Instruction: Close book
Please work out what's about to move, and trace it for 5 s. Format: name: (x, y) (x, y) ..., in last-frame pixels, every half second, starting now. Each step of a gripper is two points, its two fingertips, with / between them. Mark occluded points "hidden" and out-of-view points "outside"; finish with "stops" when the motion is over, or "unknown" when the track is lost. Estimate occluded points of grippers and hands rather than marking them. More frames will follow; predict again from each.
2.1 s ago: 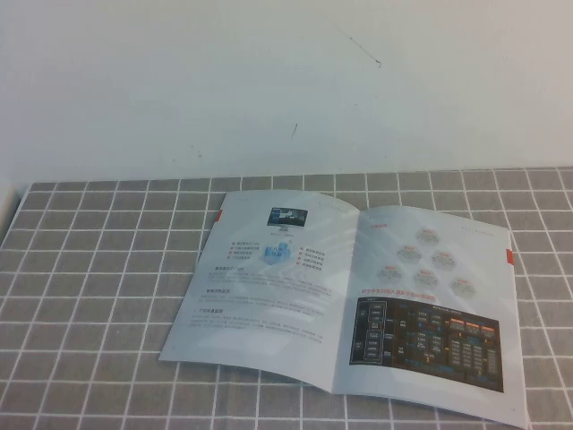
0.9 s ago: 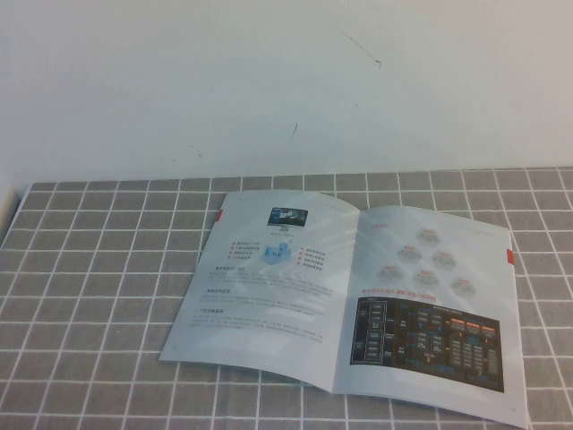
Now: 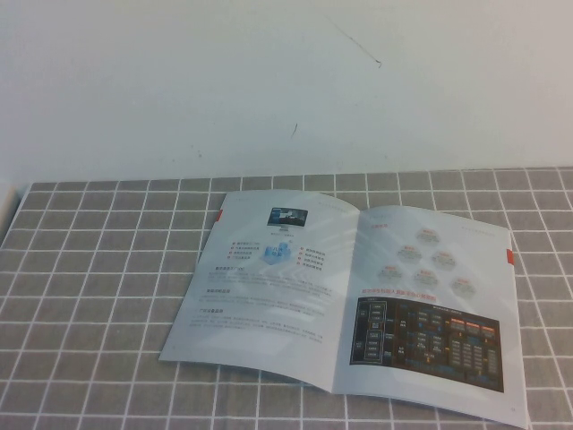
white brochure book: (347, 301) (347, 301) (347, 301) (347, 301) (347, 301) (346, 302) (346, 302) (354, 299) (375, 302) (400, 307) (424, 312)
left gripper: outside outside outside (183, 252)/(181, 264) (199, 252)/(197, 265) (220, 253)/(218, 265) (213, 250)/(212, 261) (237, 259)/(235, 269) (266, 242)/(264, 254) (294, 218)/(292, 232) (323, 194)/(321, 210)
right gripper: outside outside outside (492, 265)/(497, 279) (483, 293)/(487, 305) (471, 331)/(475, 340) (471, 331)/(475, 340) (471, 331)/(475, 340) (482, 312)/(487, 323) (497, 290)/(502, 301) (511, 267)/(517, 279)

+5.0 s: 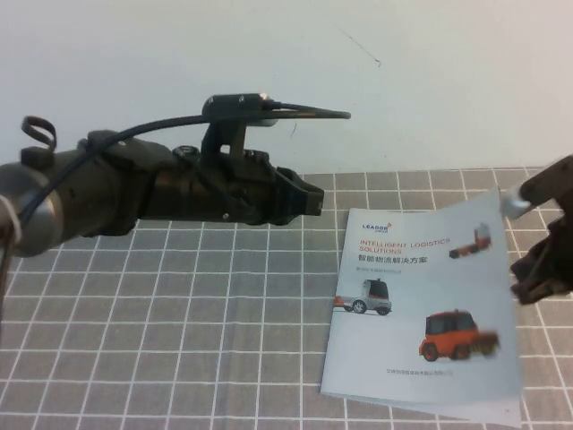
left gripper: (323, 194)/(321, 210) (259, 111)/(256, 126) (214, 60)/(211, 80) (140, 81)/(141, 99) (45, 242)/(56, 252) (26, 278)/(39, 284) (24, 277)/(39, 282) outside outside outside outside
right gripper: (511, 267)/(517, 279) (545, 219)/(550, 232) (531, 252)/(536, 265) (532, 254)/(538, 266) outside outside outside outside outside outside outside

